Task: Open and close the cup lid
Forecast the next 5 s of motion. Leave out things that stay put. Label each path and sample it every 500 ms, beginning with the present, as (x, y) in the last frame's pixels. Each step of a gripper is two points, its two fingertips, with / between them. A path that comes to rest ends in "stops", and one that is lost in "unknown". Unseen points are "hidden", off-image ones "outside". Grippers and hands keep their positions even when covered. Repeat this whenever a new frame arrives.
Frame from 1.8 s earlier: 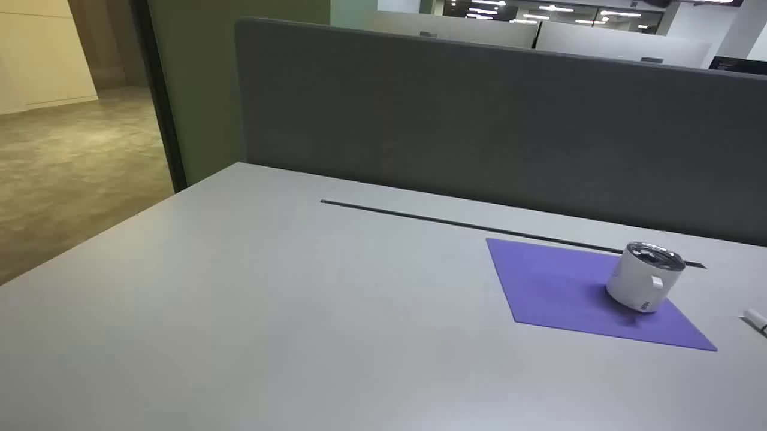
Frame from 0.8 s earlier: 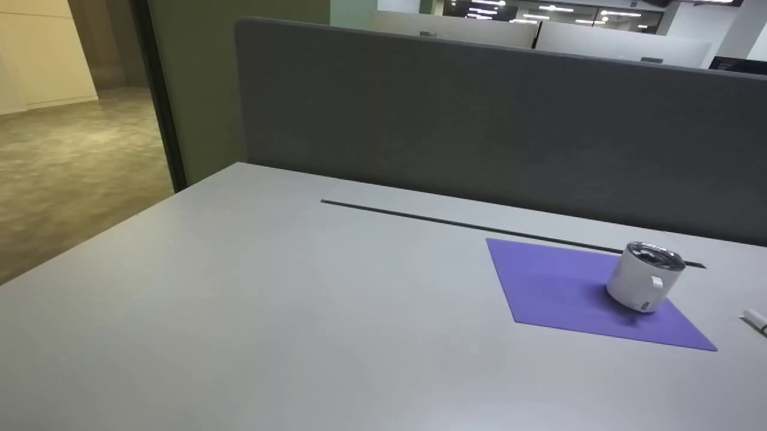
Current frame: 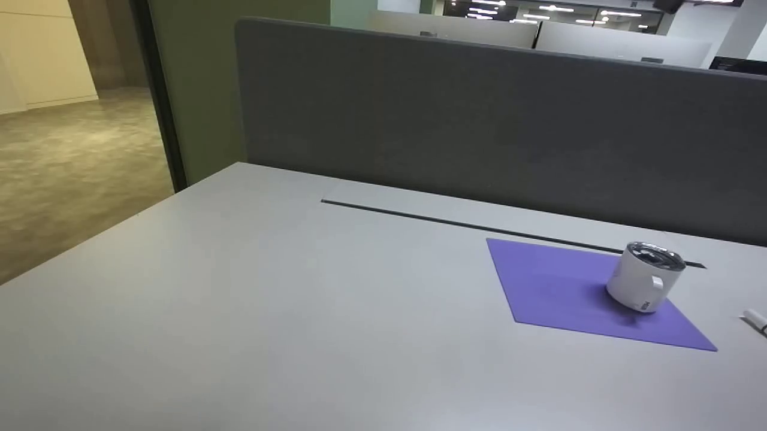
black robot gripper: outside (645, 62)/(705, 74) (674, 105)/(705, 111) (697, 133)/(708, 136) (698, 133)/(708, 135) (685, 169)/(695, 171) (676, 202)/(684, 204) (667, 219)/(674, 221) (663, 229)/(670, 232) (659, 241)/(666, 243) (653, 252)/(660, 255)

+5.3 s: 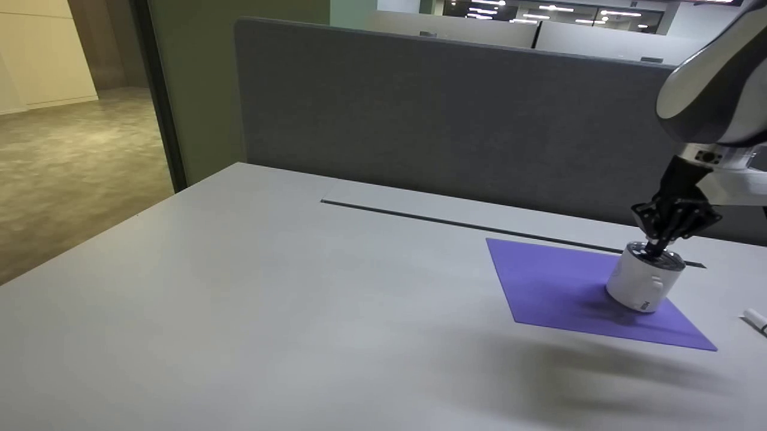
black robot gripper: (650, 254)/(657, 256) (648, 257)/(655, 259) (650, 257)/(657, 260) (647, 253)/(654, 255) (656, 226)/(663, 229) (683, 200)/(692, 203) (690, 216)/(698, 220) (678, 244)/(687, 248) (661, 248)/(669, 250) (649, 255)/(657, 257) (648, 256)/(656, 259)

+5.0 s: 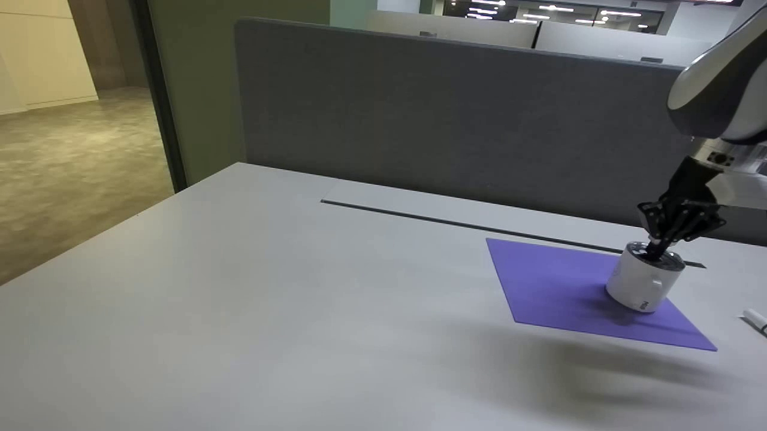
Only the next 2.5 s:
black robot gripper: (648, 256)/(656, 259) (646, 256)/(653, 259) (647, 256)/(654, 259) (657, 236)/(675, 239) (668, 212)/(698, 217) (679, 188)/(721, 194)

